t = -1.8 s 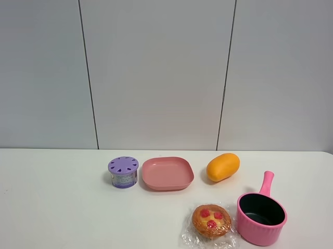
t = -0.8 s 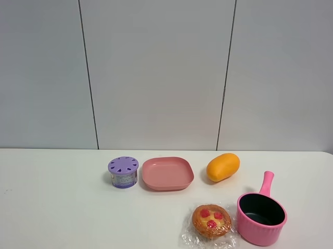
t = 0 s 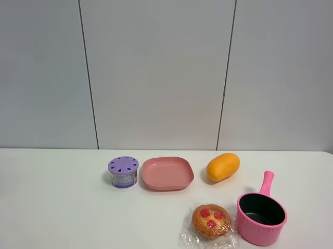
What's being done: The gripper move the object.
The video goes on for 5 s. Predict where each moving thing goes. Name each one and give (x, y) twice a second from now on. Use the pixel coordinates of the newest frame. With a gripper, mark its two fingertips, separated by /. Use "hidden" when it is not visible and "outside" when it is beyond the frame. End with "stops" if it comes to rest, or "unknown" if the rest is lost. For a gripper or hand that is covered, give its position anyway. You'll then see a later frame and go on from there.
purple air freshener can: (123, 172) (123, 172) (123, 172) (123, 172) (123, 172) (123, 172) (123, 172) (123, 172) (123, 172) (124, 173) (147, 161)
black robot gripper: outside (82, 46)/(80, 44) (101, 129)/(99, 127) (114, 148)/(111, 146) (126, 168)/(123, 165) (132, 172)/(117, 162) (135, 176)/(116, 163) (137, 179)/(117, 166) (136, 180)/(118, 168) (134, 182)/(120, 170) (157, 172)/(142, 160)

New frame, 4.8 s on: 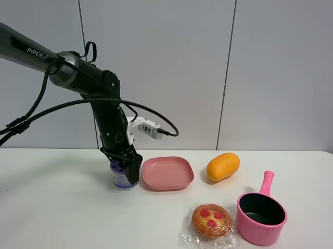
purple air freshener can: (125, 173) (170, 148) (214, 128) (244, 152) (258, 170) (258, 190) (259, 197) (264, 196) (268, 194) (262, 202) (264, 201)
black robot gripper: (135, 183)/(121, 170) (181, 160)/(165, 148) (226, 142)/(208, 130) (260, 169)/(237, 153) (274, 188)/(250, 171) (273, 207)/(250, 190) (273, 215)/(251, 197) (280, 214)/(256, 196) (285, 212)/(261, 194) (279, 221)/(255, 203) (280, 220)/(257, 202)

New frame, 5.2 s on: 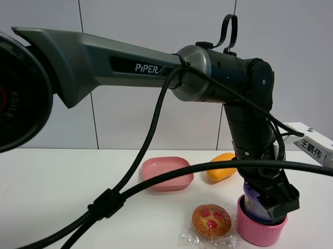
purple air freshener can: (264, 201) (263, 201) (261, 211) (260, 216) stops
black robot gripper: (280, 220)/(257, 202) (279, 219)/(255, 201) (278, 219)/(248, 194) (242, 201)/(208, 175) (162, 161)/(126, 141) (82, 122)/(44, 106) outside outside outside outside outside

